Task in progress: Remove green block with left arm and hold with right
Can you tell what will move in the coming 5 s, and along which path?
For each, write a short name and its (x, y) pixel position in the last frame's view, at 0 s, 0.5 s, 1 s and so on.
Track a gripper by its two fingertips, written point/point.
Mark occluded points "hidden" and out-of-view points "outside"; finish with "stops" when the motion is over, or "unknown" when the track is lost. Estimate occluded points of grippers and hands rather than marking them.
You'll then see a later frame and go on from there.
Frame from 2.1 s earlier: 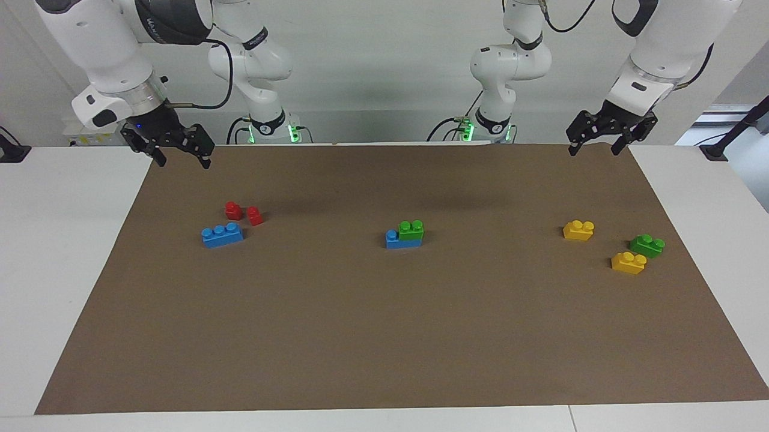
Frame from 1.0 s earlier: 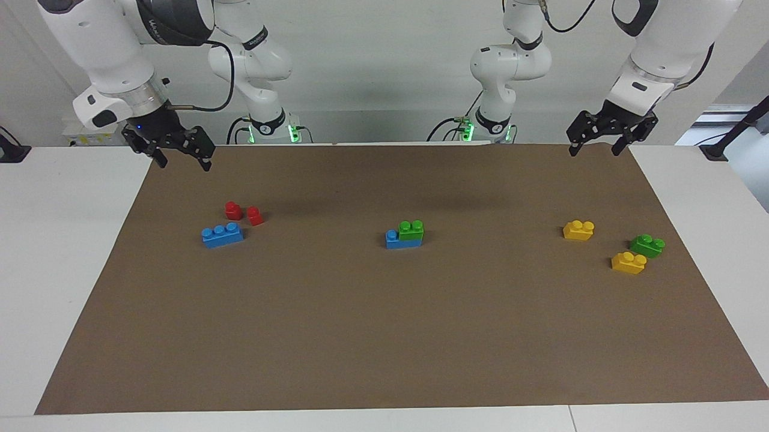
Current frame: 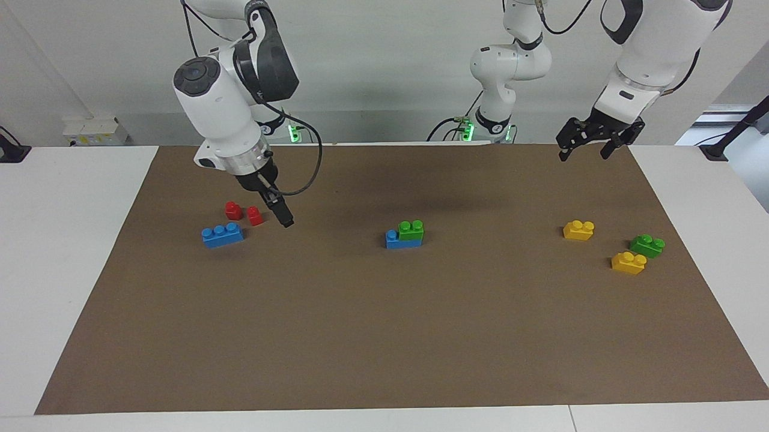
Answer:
robot's left gripper: (567, 157)/(605, 155) (535, 166)/(571, 161) (499, 172)/(532, 164) (463, 186)/(484, 170) (438, 212)/(442, 189) (430, 230)/(428, 205) (427, 235)/(421, 209) (416, 241)/(410, 215) stops
robot's right gripper: (272, 198)/(288, 223) (303, 209)/(308, 238) (327, 217)/(328, 245) (347, 213)/(350, 241) (359, 222)/(361, 250) (375, 224)/(378, 251) (381, 228)/(384, 255) (388, 227)/(391, 252) (387, 230)/(391, 255) (390, 231)/(393, 254) (393, 241)/(393, 251)

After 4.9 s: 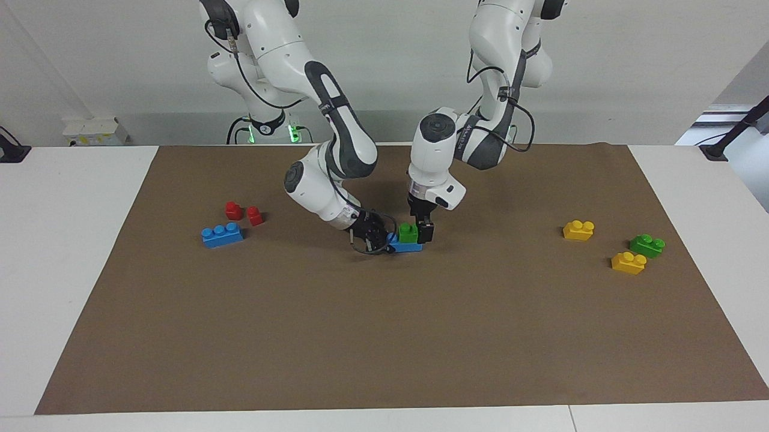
green block: (410, 233) (410, 233) (410, 233) (412, 232) (461, 230) (490, 232) (546, 241) (574, 253) (580, 265) (579, 272) (579, 274)
long blue block: (405, 244) (406, 244) (406, 244) (409, 245) (401, 245) (366, 246) (265, 249) (258, 261) (254, 265) stops
robot's left gripper: (421, 243)/(414, 217) (421, 242)/(414, 220) (420, 240)/(417, 230) (435, 237)/(431, 228) (479, 235)/(474, 225) (530, 243)/(525, 232) (565, 249)/(560, 238) (588, 257)/(584, 247) (591, 273)/(587, 263) (589, 280)/(589, 270) (590, 285)/(590, 274)
robot's right gripper: (393, 241)/(393, 251) (394, 241)/(394, 251) (394, 241)/(395, 251) (395, 242)/(396, 251) (386, 244)/(387, 254) (303, 240)/(303, 252) (243, 251)/(241, 262) (249, 262)/(248, 273) (243, 264)/(242, 275) (242, 263)/(241, 274) (228, 255)/(227, 281)

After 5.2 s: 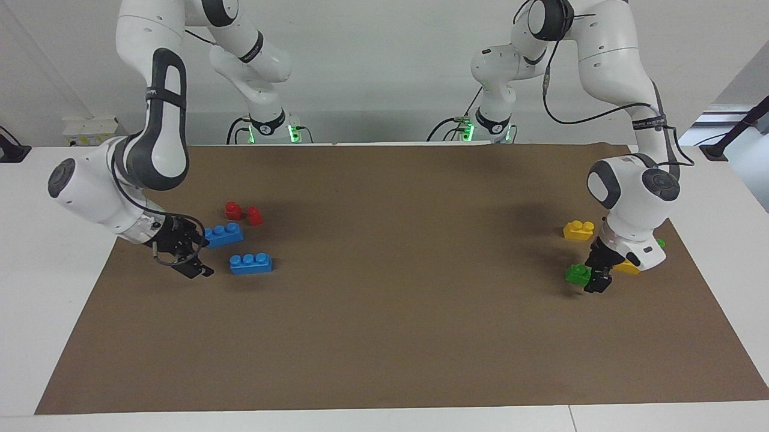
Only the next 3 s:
robot's left gripper: (590, 289)/(590, 269) (600, 284)/(602, 256) (602, 248)/(621, 227) (596, 213)/(628, 202) (581, 186)/(616, 178) (577, 167)/(614, 164) (582, 160)/(621, 159)
robot's right gripper: (209, 247)/(212, 273) (190, 218)/(213, 235) (185, 182)/(224, 186) (172, 174)/(212, 177) (167, 173)/(207, 177) stops

